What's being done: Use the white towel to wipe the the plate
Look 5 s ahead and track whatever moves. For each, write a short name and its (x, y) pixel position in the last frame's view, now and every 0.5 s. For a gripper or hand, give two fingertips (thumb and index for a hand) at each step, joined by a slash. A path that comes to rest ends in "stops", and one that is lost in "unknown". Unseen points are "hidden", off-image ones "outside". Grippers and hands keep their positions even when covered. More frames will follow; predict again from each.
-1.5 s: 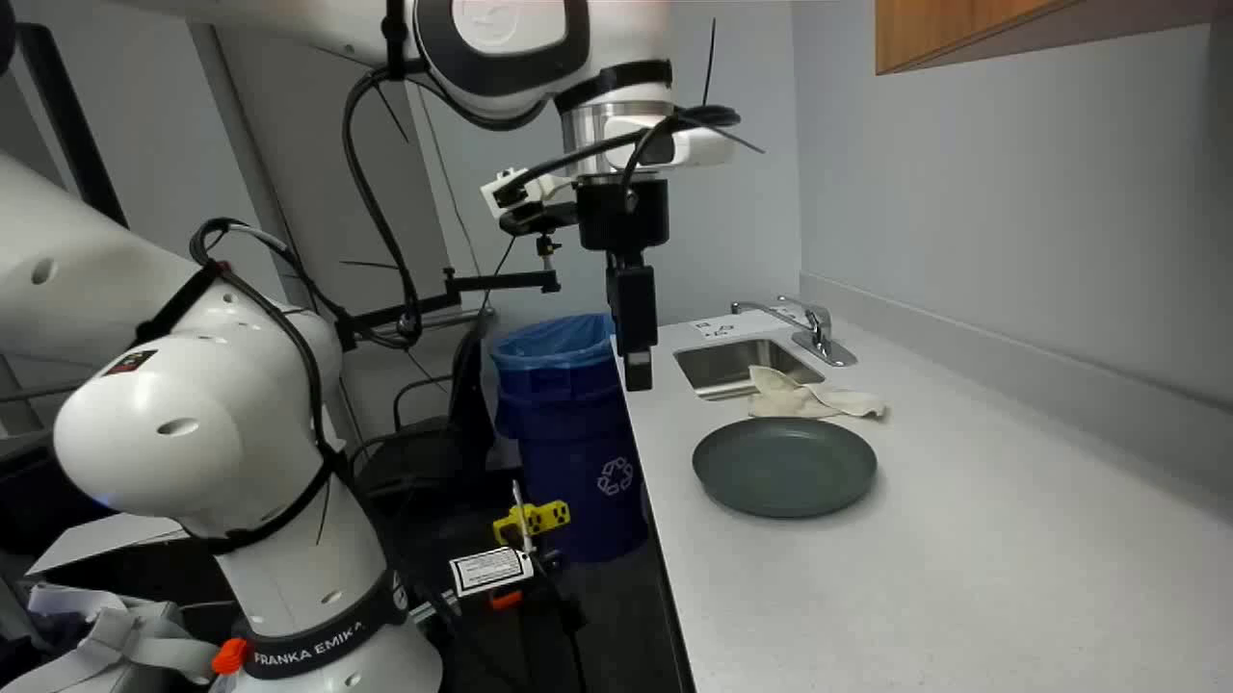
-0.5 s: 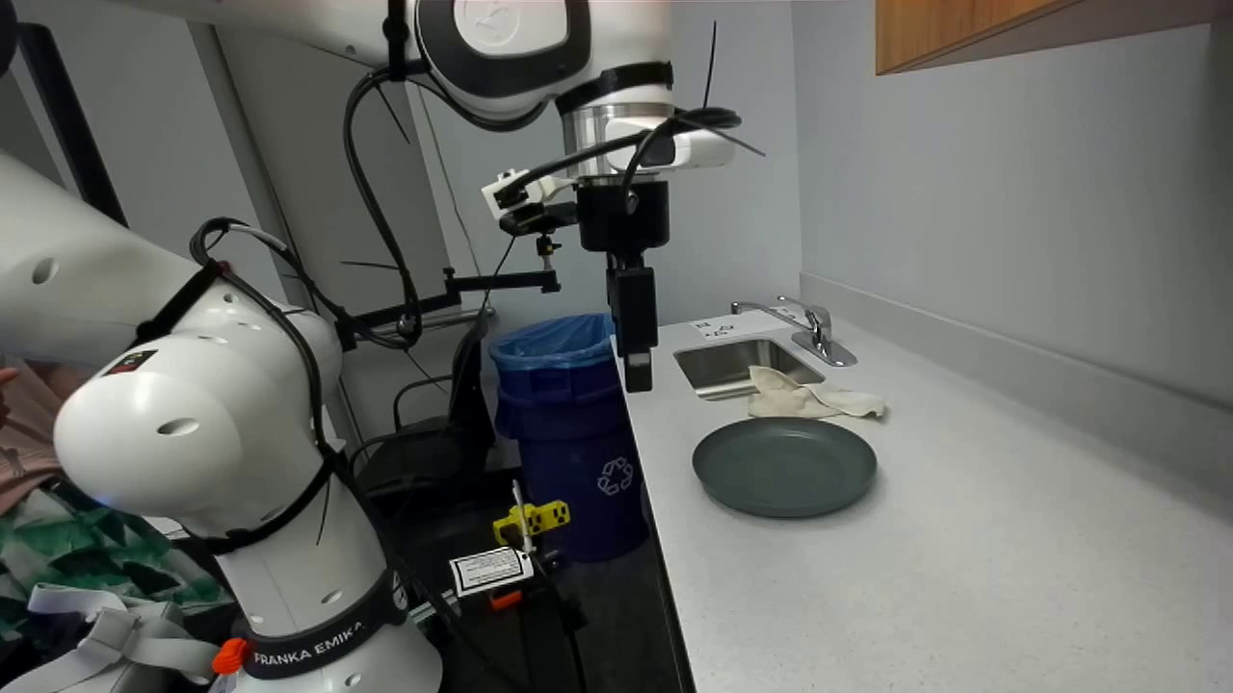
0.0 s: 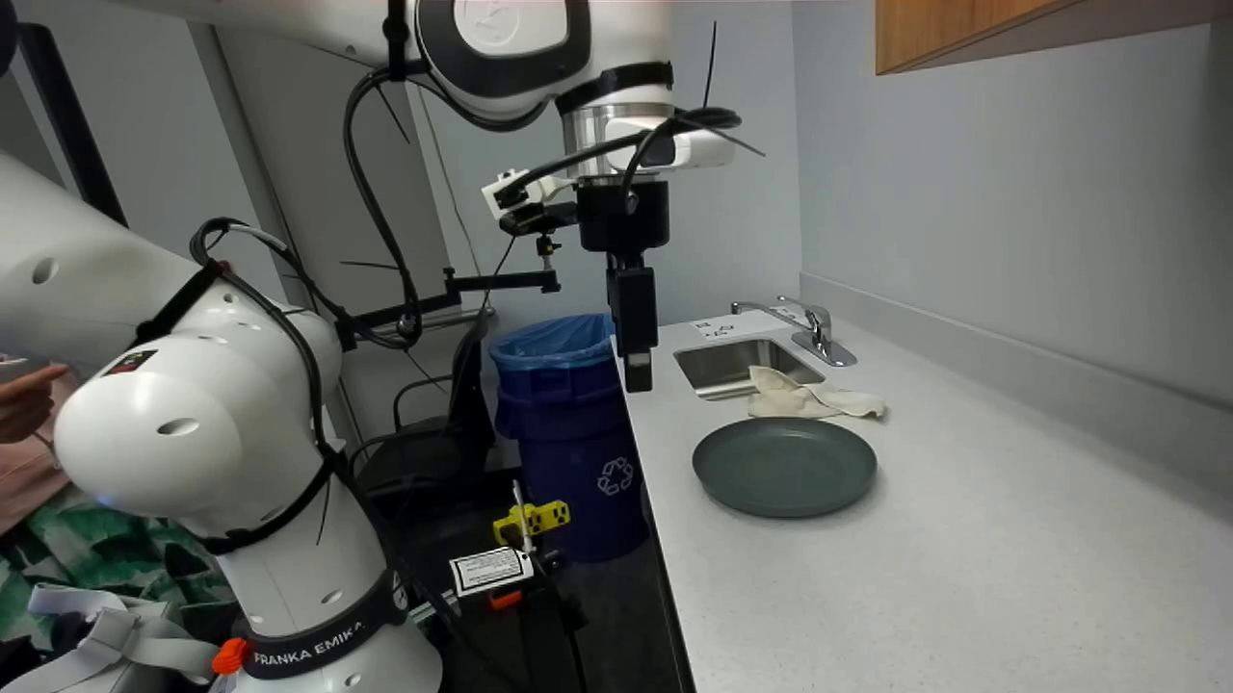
human hand: (27, 364)/(64, 368) (53, 367)/(84, 373) (79, 370)/(105, 378) (92, 372)/(116, 381) outside outside outside outside outside outside outside
gripper: (641, 389)/(631, 359) (641, 389)/(631, 359) (641, 389)/(631, 359) (646, 377)/(634, 350) (688, 265)/(660, 261) (707, 249)/(675, 247) (712, 260)/(681, 256) (756, 291)/(716, 286) (772, 310)/(724, 305) (778, 312)/(731, 307) (821, 346)/(771, 342)

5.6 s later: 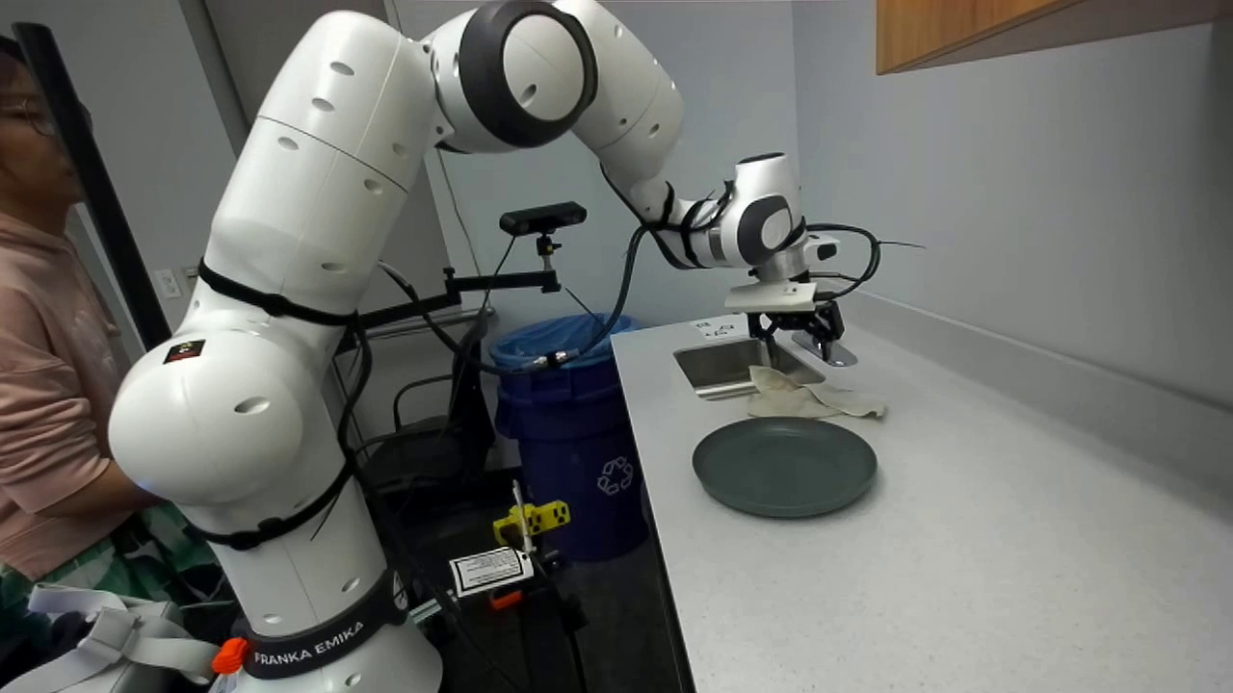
white towel: (811, 397) (811, 397) (811, 397) (811, 398) (814, 391) (818, 359) (819, 357) (796, 396) (799, 414) (799, 424) (799, 434)
human hand: outside outside outside outside outside outside (92, 454)/(131, 475) (123, 478)/(156, 497) (181, 503)/(205, 522) (168, 500)/(195, 516) (144, 494)/(176, 506)
gripper: (826, 358)/(777, 357) (823, 381)/(775, 379) (820, 399)/(773, 396) (824, 408)/(781, 405) (817, 397)/(800, 396) (822, 345)/(815, 345) (824, 343)/(817, 343) (790, 384)/(784, 382) (793, 401)/(787, 400) (803, 421)/(796, 419) (797, 426)/(791, 424)

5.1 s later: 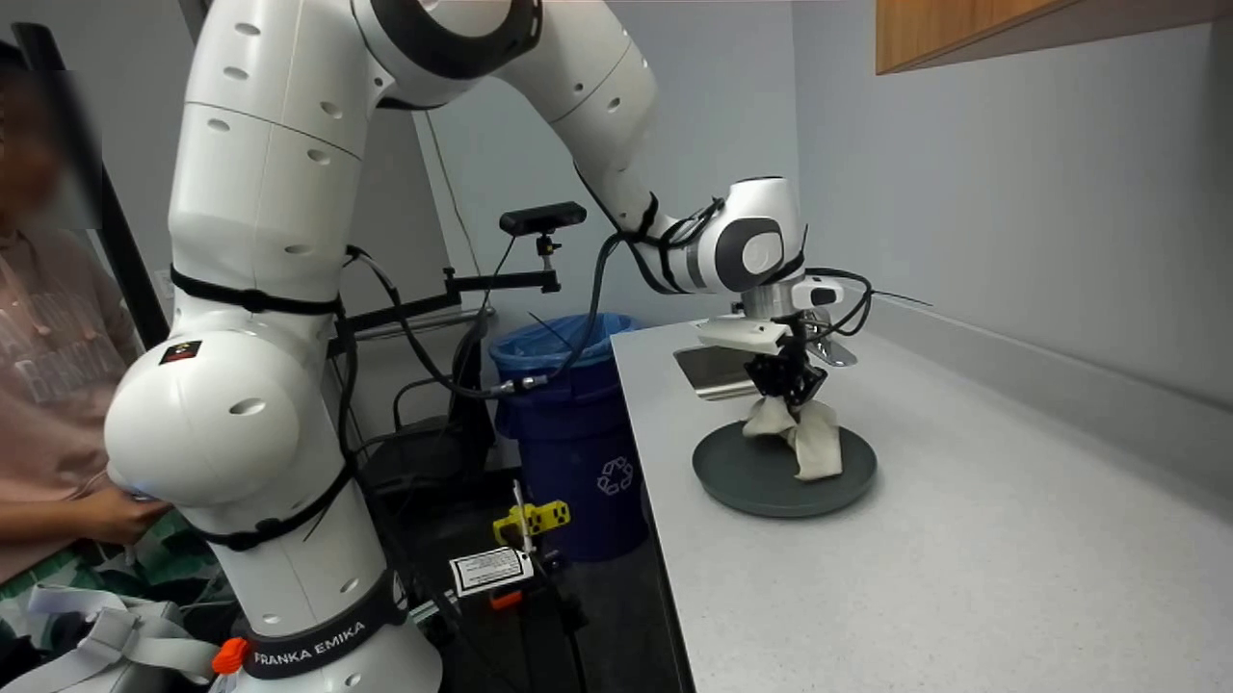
white towel: (799, 435) (788, 449) (776, 462) (807, 453) (804, 435) (779, 442) (777, 462) (803, 466) (815, 455) (793, 446) (784, 462)
human hand: (141, 493)/(173, 504) (150, 502)/(180, 519) (159, 511)/(186, 533) (188, 509)/(211, 528) (182, 503)/(207, 521) (147, 525)/(175, 542) (149, 537)/(174, 555) (190, 522)/(215, 539) (190, 515)/(215, 533) (161, 514)/(189, 535) (150, 536)/(169, 564)
gripper: (794, 424)/(787, 422) (771, 435)/(765, 432) (769, 462)/(763, 459) (815, 444)/(808, 442) (806, 422)/(800, 421) (775, 433)/(769, 431) (767, 472)/(761, 469) (816, 469)/(809, 467) (825, 449)/(818, 448) (787, 442)/(781, 440) (777, 467)/(771, 464)

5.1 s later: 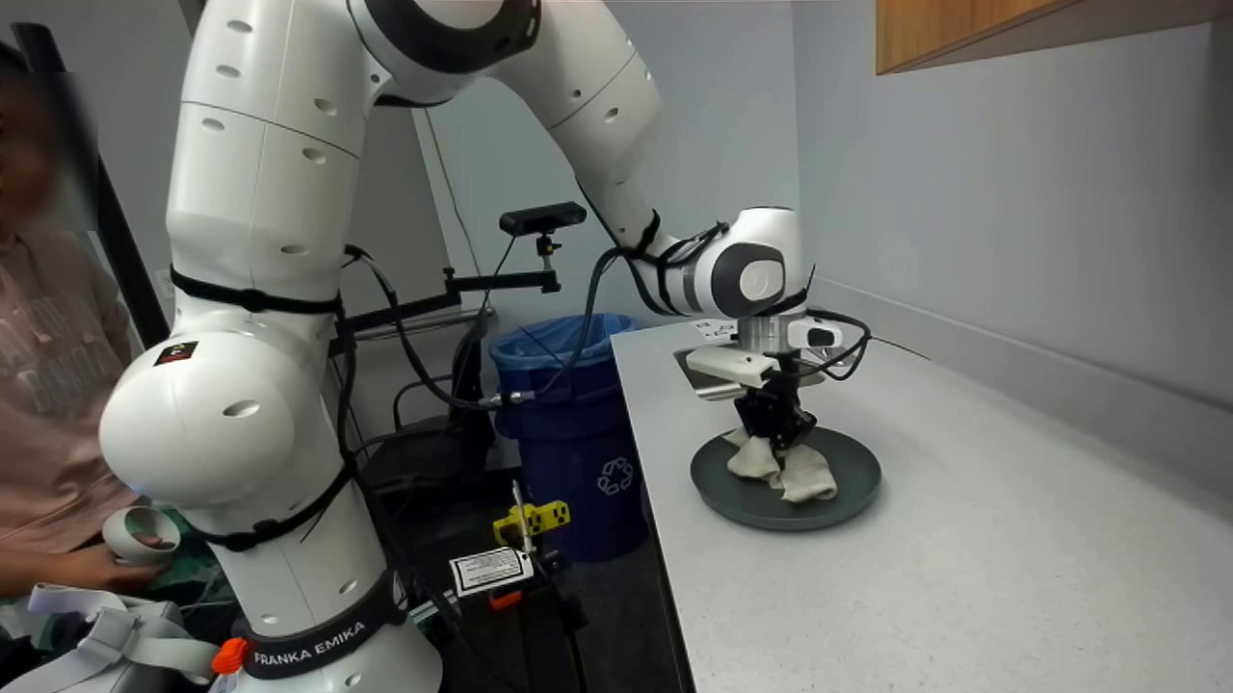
white towel: (782, 464) (814, 480) (823, 469) (806, 458) (806, 470) (807, 482) (820, 475) (830, 453) (794, 450) (773, 466) (784, 478)
human hand: (148, 539)/(166, 568) (188, 531)/(211, 550) (182, 510)/(207, 529) (155, 505)/(183, 524) (169, 519)/(196, 538) (182, 533)/(208, 552) (190, 525)/(215, 544) (178, 504)/(204, 523) (139, 510)/(165, 532) (119, 535)/(139, 561) (165, 529)/(188, 549)
gripper: (778, 470)/(772, 467) (815, 490)/(808, 488) (829, 462)/(823, 460) (786, 449)/(781, 446) (763, 470)/(758, 467) (787, 485)/(781, 482) (822, 481)/(816, 479) (828, 441)/(822, 439) (785, 442)/(780, 440) (769, 462)/(764, 459) (772, 481)/(767, 478)

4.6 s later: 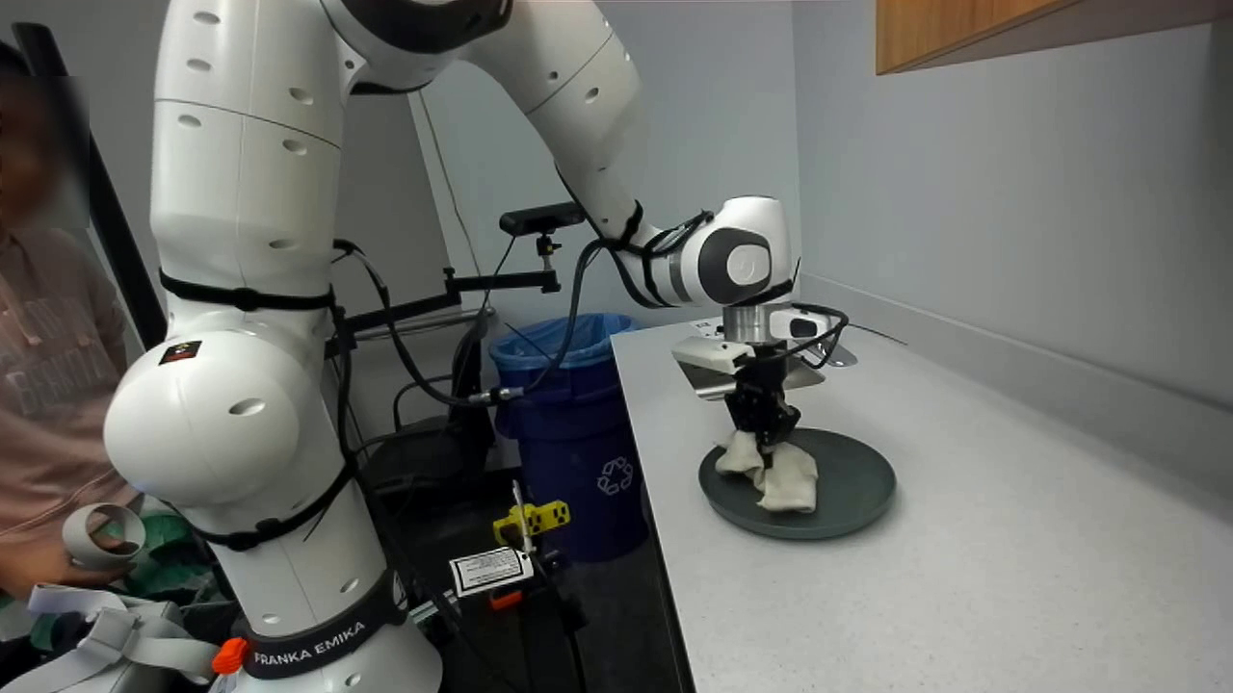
white towel: (771, 470) (787, 481) (787, 461) (786, 439) (773, 426) (769, 442) (765, 455) (789, 453) (817, 449) (824, 409) (822, 365)
dark green plate: (798, 483) (798, 483) (795, 476) (792, 469) (787, 461) stops
human hand: (116, 541)/(135, 568) (177, 526)/(202, 544) (180, 510)/(205, 527) (179, 492)/(204, 510) (165, 498)/(193, 519) (135, 509)/(162, 532) (153, 527)/(173, 553) outside outside outside outside
gripper: (766, 468)/(760, 465) (779, 480)/(774, 478) (802, 456)/(797, 454) (788, 435)/(782, 433) (768, 421)/(763, 419) (767, 443)/(762, 441) (760, 456)/(755, 453) (793, 477)/(787, 474) (823, 456)/(816, 455) (821, 406)/(815, 405) (822, 343)/(815, 343)

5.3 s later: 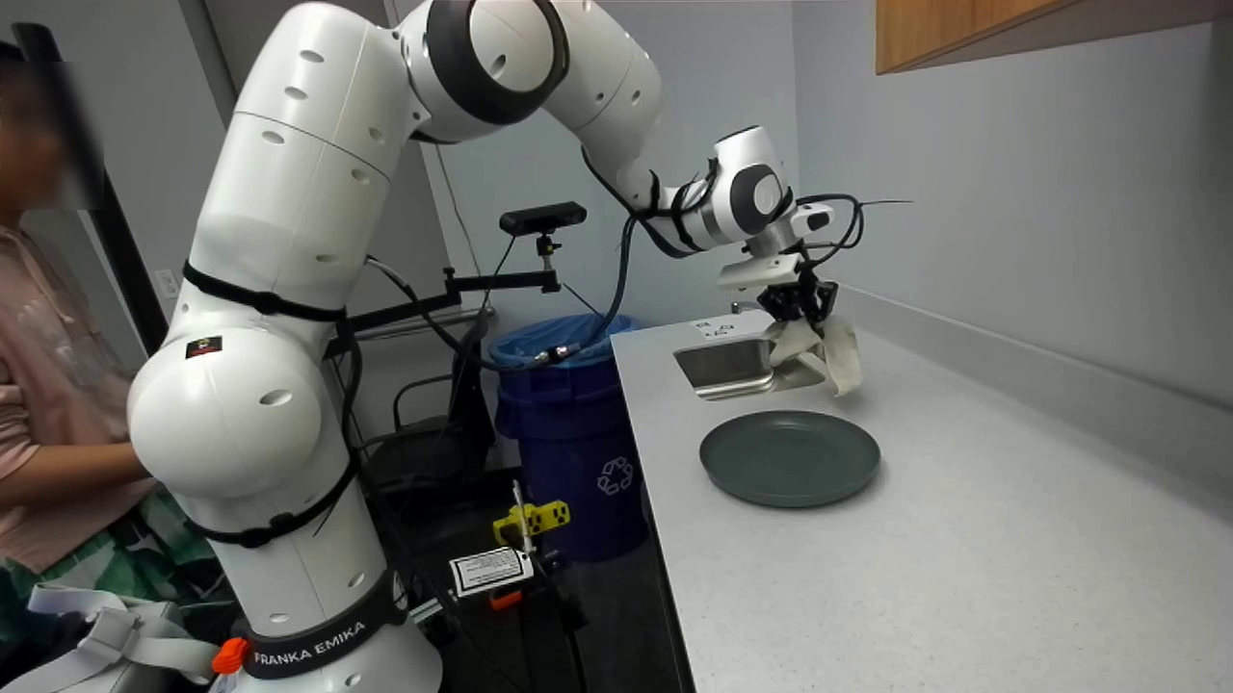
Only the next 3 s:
white towel: (819, 352) (823, 400) stops
human hand: outside outside (131, 404)/(158, 427) (70, 394)/(119, 411) (21, 388)/(80, 404) (7, 388)/(58, 405) (31, 468)/(56, 495)
gripper: (821, 339)/(807, 339) (831, 334)/(791, 335) (833, 322)/(785, 325) (805, 321)/(759, 322) (779, 316)/(733, 317) (777, 307)/(730, 313) (777, 304)/(731, 312)

